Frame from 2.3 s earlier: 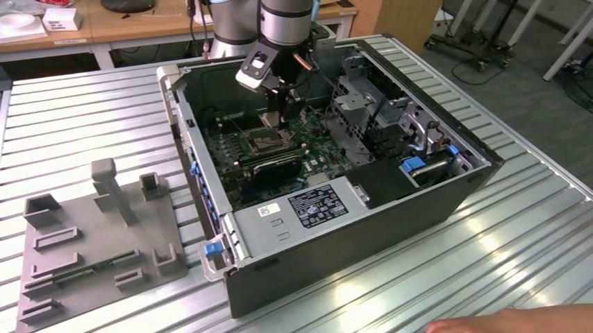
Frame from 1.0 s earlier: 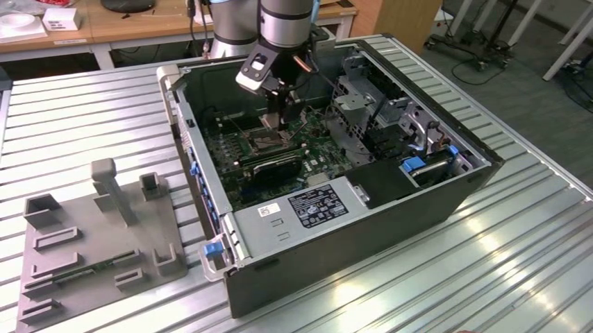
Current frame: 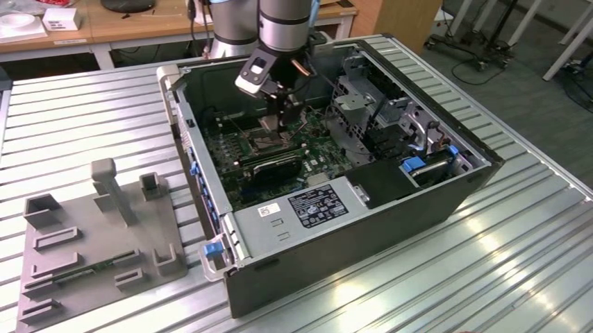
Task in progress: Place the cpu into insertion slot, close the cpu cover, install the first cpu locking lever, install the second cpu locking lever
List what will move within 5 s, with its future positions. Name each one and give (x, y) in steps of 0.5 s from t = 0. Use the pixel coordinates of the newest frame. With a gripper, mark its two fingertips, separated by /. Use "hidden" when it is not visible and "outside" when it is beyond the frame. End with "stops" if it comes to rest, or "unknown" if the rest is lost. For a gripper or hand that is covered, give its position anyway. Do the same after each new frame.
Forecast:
silver square CPU: (271, 123) (270, 123) (269, 125) (269, 127) (268, 128) (267, 130) (266, 132) stops
gripper: (283, 133)/(274, 119) (282, 133)/(273, 119) (281, 135)/(272, 121) (280, 136)/(272, 122) (278, 139)/(270, 124) (277, 140)/(269, 126) (276, 141)/(268, 127) (275, 143)/(268, 129) stops

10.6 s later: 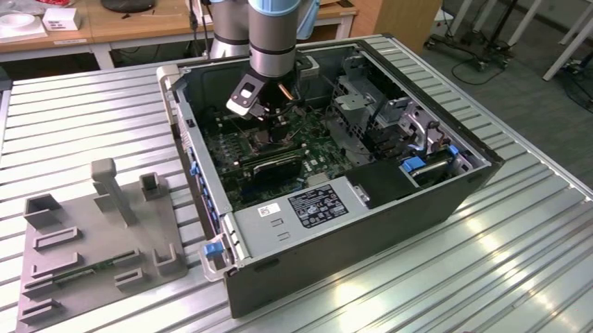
gripper: (274, 147)/(266, 133) (274, 147)/(266, 133) (274, 147)/(266, 133) (274, 147)/(266, 133) (275, 148)/(266, 132) (275, 147)/(266, 131) (275, 142)/(266, 126) (276, 136)/(266, 119) stops

